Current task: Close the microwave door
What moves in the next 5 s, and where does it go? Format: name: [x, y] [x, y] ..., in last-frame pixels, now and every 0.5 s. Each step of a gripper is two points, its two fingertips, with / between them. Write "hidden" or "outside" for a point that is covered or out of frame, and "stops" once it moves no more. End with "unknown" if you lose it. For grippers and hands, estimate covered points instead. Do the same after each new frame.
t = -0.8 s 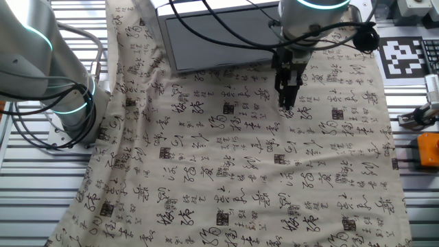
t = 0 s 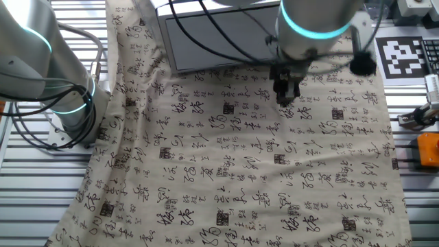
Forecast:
gripper: [278, 75]/[280, 101] [279, 84]/[280, 92] [280, 87]/[280, 87] [280, 87]/[280, 87] [280, 87]/[280, 87] [286, 75]/[286, 75] [293, 64]/[293, 64] [292, 64]/[292, 64] [292, 65]/[292, 65] [293, 59]/[293, 59] [296, 39]/[296, 39]

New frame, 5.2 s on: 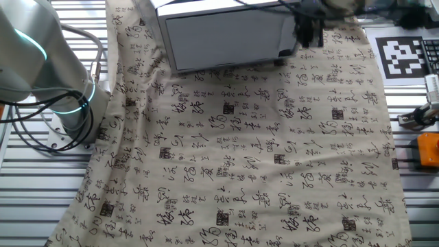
white microwave door: [233, 35] [233, 34] [232, 33] [232, 31] [231, 29] [231, 29] [231, 28] [228, 22] [225, 19] stops
gripper: [294, 28]/[294, 28] [289, 11]/[289, 11] [285, 3]/[285, 3] outside outside outside outside outside outside outside outside

